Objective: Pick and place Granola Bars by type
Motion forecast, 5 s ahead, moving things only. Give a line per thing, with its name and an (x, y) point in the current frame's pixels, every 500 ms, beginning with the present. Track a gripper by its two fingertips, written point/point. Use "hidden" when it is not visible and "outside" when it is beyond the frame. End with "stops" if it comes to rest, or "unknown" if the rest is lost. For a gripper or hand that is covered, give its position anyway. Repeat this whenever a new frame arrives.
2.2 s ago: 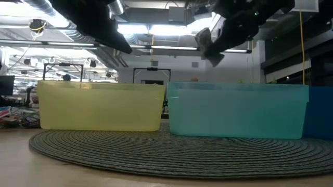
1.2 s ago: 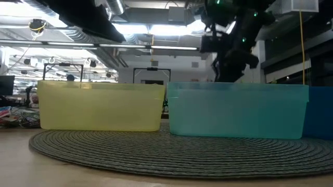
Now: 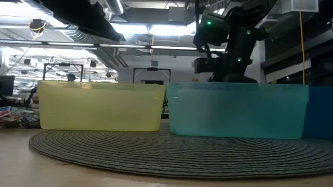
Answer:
robot's left gripper: (119, 38)/(115, 35) (117, 42)/(113, 39) (105, 59)/(101, 57) (74, 77)/(72, 76) (21, 71)/(16, 67) (21, 74)/(19, 72) (15, 93)/(19, 96) (23, 94)/(29, 96) (21, 102)/(26, 107) (8, 113)/(9, 122) outside
robot's right gripper: (214, 118)/(212, 117) (214, 117)/(210, 112) (209, 99)/(206, 94) (206, 70)/(205, 66) (196, 19)/(197, 21) (196, 14)/(196, 16) stops

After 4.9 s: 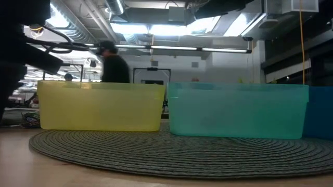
red, blue and silver granola bar: (9, 117) (7, 115) (6, 98) (45, 34) hidden (131, 1) (133, 4) (136, 7) (136, 6) (136, 6) (148, 7)
robot's left gripper: outside outside outside (34, 24)/(33, 22) outside outside (146, 0)/(146, 1) outside outside outside outside
robot's right gripper: (198, 14)/(196, 17) (198, 14)/(196, 17) (197, 16)/(195, 18) (193, 26)/(192, 28) outside/(187, 7) outside outside outside outside outside outside

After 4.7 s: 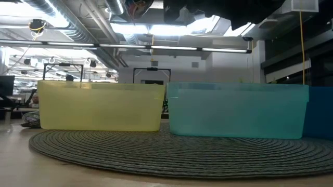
red, blue and silver granola bar: (137, 6) (155, 8) (207, 4) (217, 16) (227, 28) (232, 48) (232, 72) hidden hidden hidden hidden
robot's right gripper: outside outside outside outside (221, 12)/(221, 15) (226, 39)/(226, 41) (223, 68)/(224, 69) (219, 91)/(220, 91) (217, 99)/(218, 99) stops

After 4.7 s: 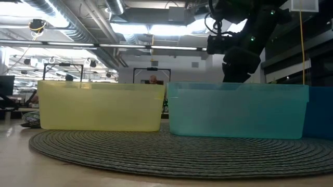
robot's left gripper: outside outside outside outside outside outside/(105, 0) outside outside/(104, 1) stops
robot's right gripper: (218, 100)/(219, 100) (217, 94)/(218, 94) (220, 47)/(222, 50) (236, 42)/(237, 45) (273, 22)/(264, 34) outside outside outside outside outside outside

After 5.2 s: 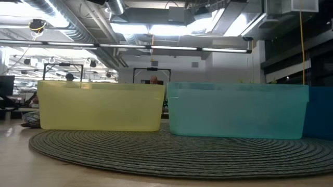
pale blue granola bar: hidden hidden (323, 1) (313, 28) (308, 72) hidden hidden hidden hidden hidden hidden
robot's left gripper: outside/(103, 2) outside/(103, 2) outside/(103, 2) outside/(103, 2) (114, 7)/(110, 10) (116, 11)/(111, 15) (116, 11)/(111, 15) (115, 12)/(110, 15) (104, 25)/(101, 28) (60, 49)/(61, 53) (47, 54)/(49, 57)
robot's right gripper: outside outside outside (320, 31)/(320, 32) (317, 82)/(317, 83) (300, 98)/(301, 99) (307, 116)/(307, 116) (297, 111)/(299, 114) (243, 58)/(245, 62) (214, 9)/(215, 15) (214, 14)/(215, 18)

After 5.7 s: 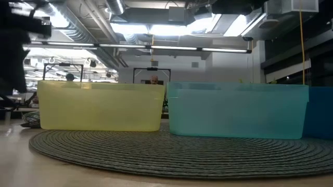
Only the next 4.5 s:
dark blue and green granola bar: (33, 119) (33, 119) (32, 121) (25, 120) (20, 119) (24, 86) (47, 30) (67, 10) (76, 9) (80, 8)
robot's left gripper: (20, 90)/(24, 93) (37, 110)/(45, 108) (49, 120)/(56, 119) (39, 127)/(43, 130) (34, 127)/(35, 128) (28, 97)/(28, 97) (54, 28)/(51, 25) (81, 11)/(80, 10) (94, 2)/(92, 1) outside
robot's right gripper: (212, 7)/(213, 12) (211, 5)/(212, 10) (210, 9)/(210, 13) (210, 11)/(211, 15) (211, 13)/(212, 17) (212, 16)/(212, 20) (212, 17)/(213, 21) (212, 17)/(213, 21) (210, 21)/(211, 25) (207, 26)/(208, 29)

